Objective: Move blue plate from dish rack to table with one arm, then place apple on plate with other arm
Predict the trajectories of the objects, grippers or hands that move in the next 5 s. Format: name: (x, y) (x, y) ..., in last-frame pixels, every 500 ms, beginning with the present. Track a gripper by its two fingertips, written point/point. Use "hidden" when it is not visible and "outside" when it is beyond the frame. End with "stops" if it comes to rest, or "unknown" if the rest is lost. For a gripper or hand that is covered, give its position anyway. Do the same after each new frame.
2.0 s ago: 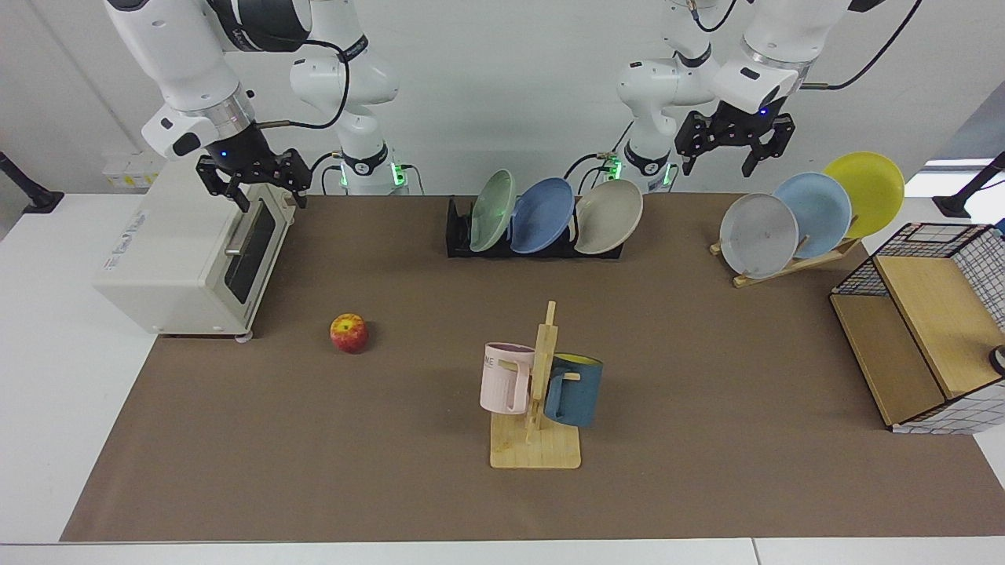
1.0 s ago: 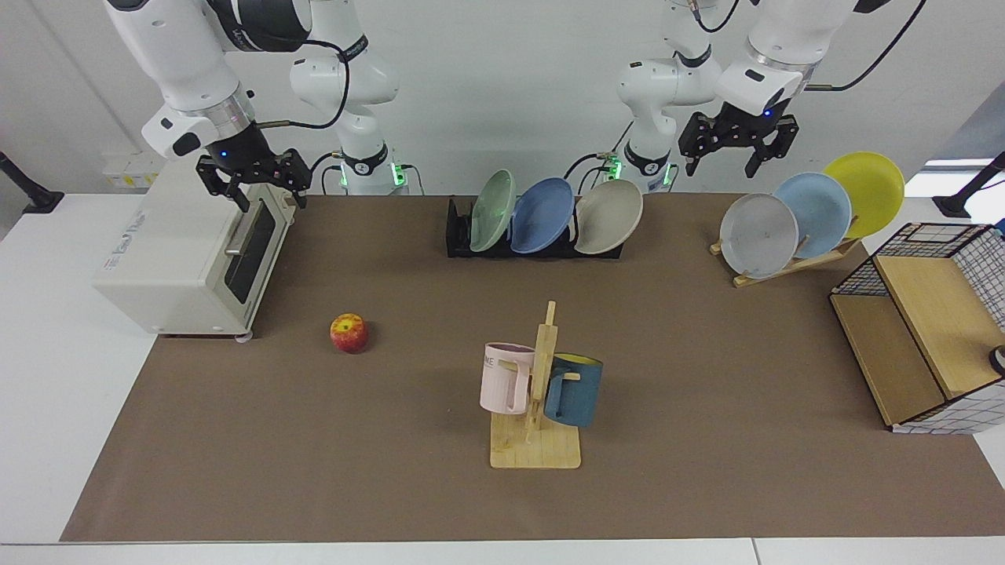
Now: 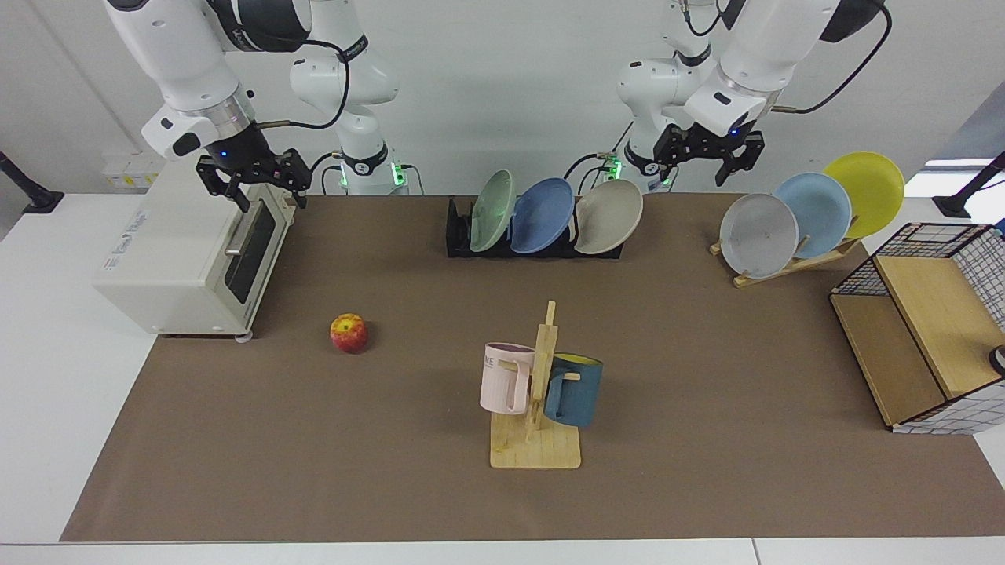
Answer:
blue plate: (542, 215) (542, 215) (542, 215) (542, 215) (541, 215) (542, 212) (553, 209) (574, 239) (579, 287) (555, 291) (536, 296)
right gripper: (661, 180)/(719, 185) (597, 203)/(647, 210) (557, 215)/(602, 224) (540, 218)/(582, 227) (545, 216)/(576, 221) (559, 213)/(570, 215) (574, 211)/(584, 212) (599, 242)/(607, 244) (606, 289)/(612, 293) (582, 294)/(600, 298) (566, 292)/(603, 299)

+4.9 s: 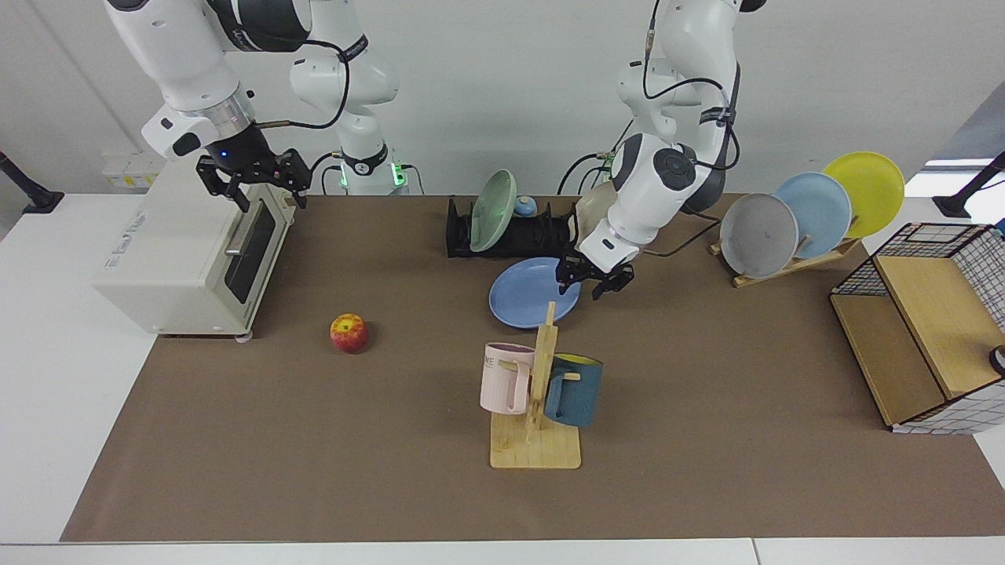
left gripper: (245, 210)/(303, 207) (245, 210)/(303, 207) (245, 210)/(303, 207) (245, 210)/(303, 207) (245, 210)/(303, 207) (268, 256)/(327, 253) (299, 311)/(355, 308) (320, 339)/(371, 333) (325, 346)/(374, 339) stops
right gripper: (561, 292)/(595, 298) (587, 288)/(629, 296) (652, 239)/(708, 245) (674, 203)/(735, 208) (682, 194)/(742, 200) (688, 191)/(749, 196) (694, 189)/(755, 194) stops

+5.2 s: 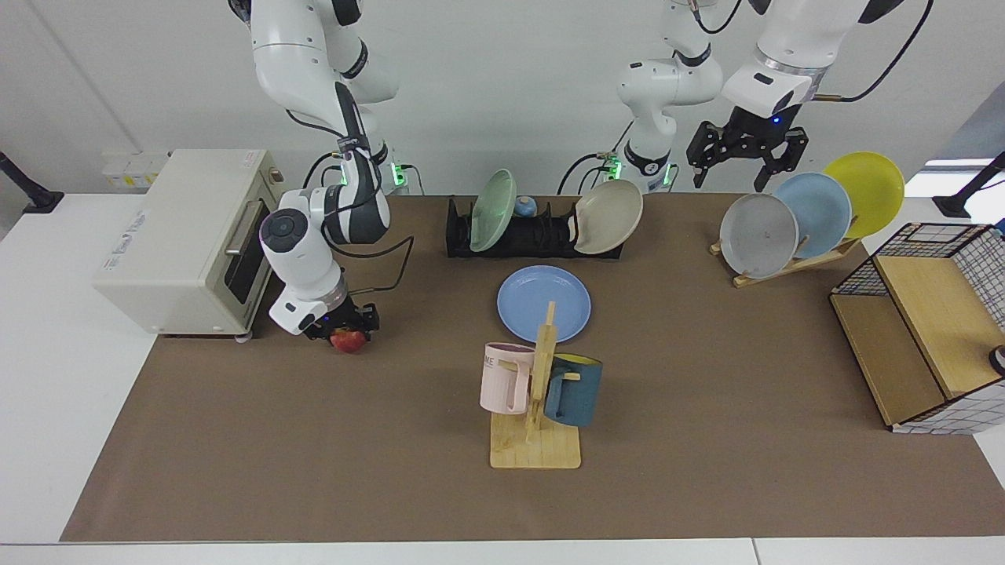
red apple: (349, 333) (366, 322) (475, 283) (526, 284) (538, 290) stops
left gripper: (330, 344)/(369, 339) (347, 331)/(389, 328) (456, 292)/(495, 286) (509, 293)/(547, 286) (521, 299)/(557, 292) (524, 303)/(559, 295) (517, 304)/(562, 292) (432, 301)/(486, 293) (329, 277)/(385, 272) (275, 245)/(334, 241) (261, 237)/(321, 234)

